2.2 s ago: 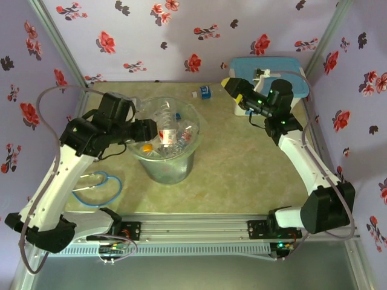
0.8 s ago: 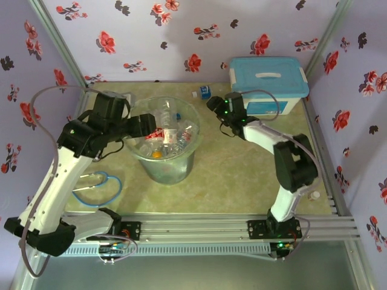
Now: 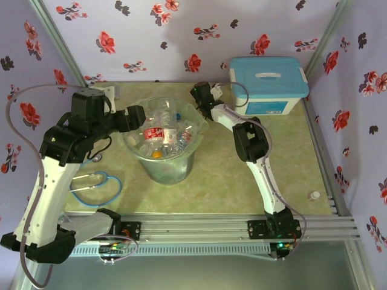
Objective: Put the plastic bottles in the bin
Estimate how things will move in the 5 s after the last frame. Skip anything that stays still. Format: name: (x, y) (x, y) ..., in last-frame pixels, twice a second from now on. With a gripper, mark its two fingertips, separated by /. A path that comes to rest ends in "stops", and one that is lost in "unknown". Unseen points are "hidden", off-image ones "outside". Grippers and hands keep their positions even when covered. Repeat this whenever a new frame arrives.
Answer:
clear bottle with blue label: (210, 92) (213, 95) (216, 98) (220, 102) (220, 92) (197, 84) (180, 90) (174, 99) (168, 108) (170, 114) (171, 114)
red-label bottle with orange cap: (154, 133) (154, 133) (154, 133) (154, 133) (154, 133) (154, 133) (154, 136) (155, 141) (156, 145) stops
clear bottle with white and red label: (169, 127) (169, 127) (169, 127) (169, 127) (169, 127) (169, 127) (167, 127) (164, 128) stops
robot's left gripper: (120, 114)/(141, 111) (118, 114)/(139, 110) (118, 112)/(140, 109) (126, 109)/(146, 105) (133, 105)/(152, 101) (135, 105)/(154, 101) (117, 113)/(136, 106) (122, 138)/(139, 129) (127, 134)/(141, 124) (128, 130)/(142, 120) (121, 119)/(136, 110)
robot's right gripper: (197, 91)/(206, 102) (203, 87)/(209, 98) (209, 93)/(214, 101) (212, 106)/(219, 113) (219, 100)/(228, 103) (199, 87)/(207, 84) (184, 101)/(190, 98) (183, 108)/(189, 104) (175, 115)/(180, 109) (174, 117)/(183, 106) (182, 104)/(192, 95)

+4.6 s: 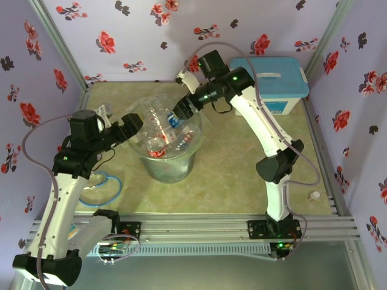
clear bottle with blue label: (171, 115) (172, 114) (173, 114) (175, 114) (177, 115) (178, 114) (178, 111) (179, 111) (180, 111) stops
robot's left gripper: (128, 130)/(141, 119) (118, 119)/(135, 111) (132, 124)/(149, 123) (132, 124)/(149, 124) (132, 123)/(148, 123) (129, 123)/(144, 122) (130, 128)/(144, 126) (121, 119)/(140, 115) (127, 107)/(148, 104) (126, 105)/(146, 102) (110, 92)/(135, 88)
robot's right gripper: (175, 113)/(185, 101) (187, 109)/(198, 100) (185, 121)/(194, 113) (180, 120)/(189, 114) (177, 120)/(186, 113) (164, 104)/(176, 97) (154, 104)/(164, 98) (152, 102)/(164, 95) (168, 97)/(179, 91) (178, 115)/(189, 109) (186, 102)/(197, 97)

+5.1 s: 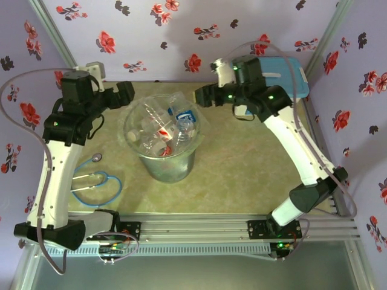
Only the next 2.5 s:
robot's left gripper: (103, 91)/(128, 86) (87, 128)/(109, 119) (95, 146)/(115, 138) (99, 141)/(119, 134) (101, 145)/(122, 140) (101, 142)/(122, 137)
robot's right gripper: (195, 95)/(208, 90) (246, 119)/(268, 122) (260, 140)/(281, 142) (261, 131)/(282, 135) stops

